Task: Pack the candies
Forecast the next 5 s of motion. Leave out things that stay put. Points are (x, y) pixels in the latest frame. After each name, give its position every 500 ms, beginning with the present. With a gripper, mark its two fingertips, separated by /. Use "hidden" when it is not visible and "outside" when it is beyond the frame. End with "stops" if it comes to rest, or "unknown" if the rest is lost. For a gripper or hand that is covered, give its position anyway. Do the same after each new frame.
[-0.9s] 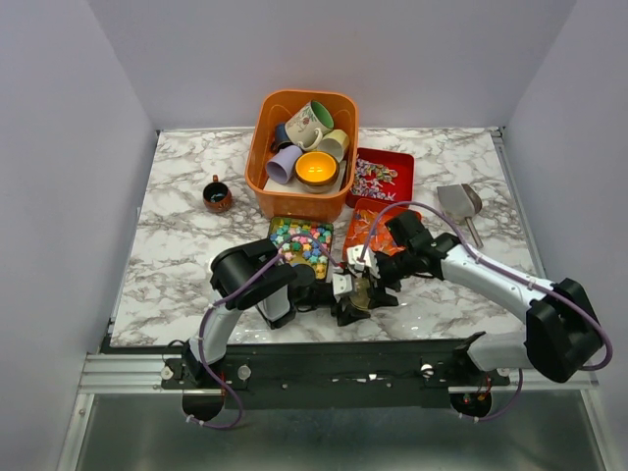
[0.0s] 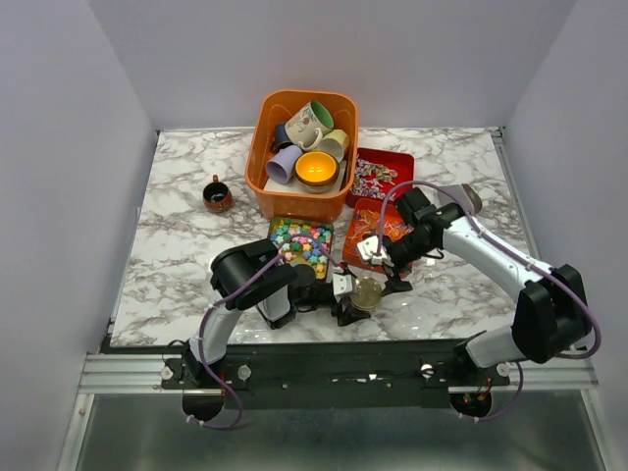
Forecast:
robot's right gripper: (379, 294)/(365, 263) (377, 304)/(356, 277) (375, 305)/(355, 279) (373, 305)/(356, 280) (370, 306)/(360, 279) (365, 304)/(362, 277) (363, 303)/(365, 277) (375, 274)/(372, 242) (375, 306)/(357, 277) (371, 305)/(354, 276) (371, 304)/(357, 277)

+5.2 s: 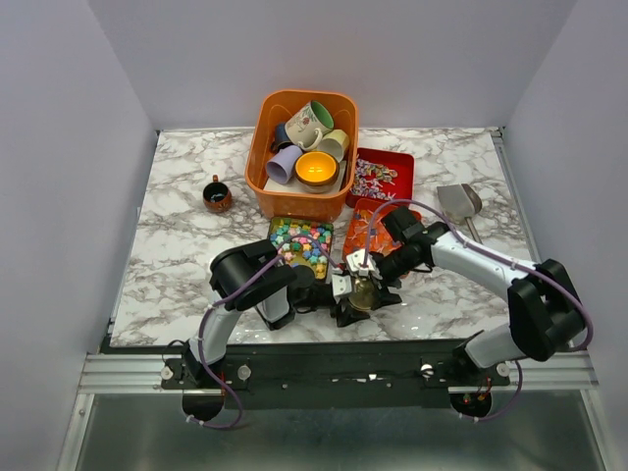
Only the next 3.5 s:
robot's left gripper: (366, 288)/(369, 315) (366, 290)/(369, 317) (362, 291)/(365, 319) (347, 291)/(353, 321) (349, 290)/(355, 320) (347, 260)/(360, 290) (287, 204)/(313, 225) (197, 195)/(233, 200)
robot's right gripper: (370, 307)/(359, 279) (368, 309)/(363, 280) (364, 308)/(361, 280) (361, 309)/(358, 279) (377, 309)/(377, 278) (389, 294)/(393, 262) (412, 222)/(440, 203) (440, 231)/(477, 224)

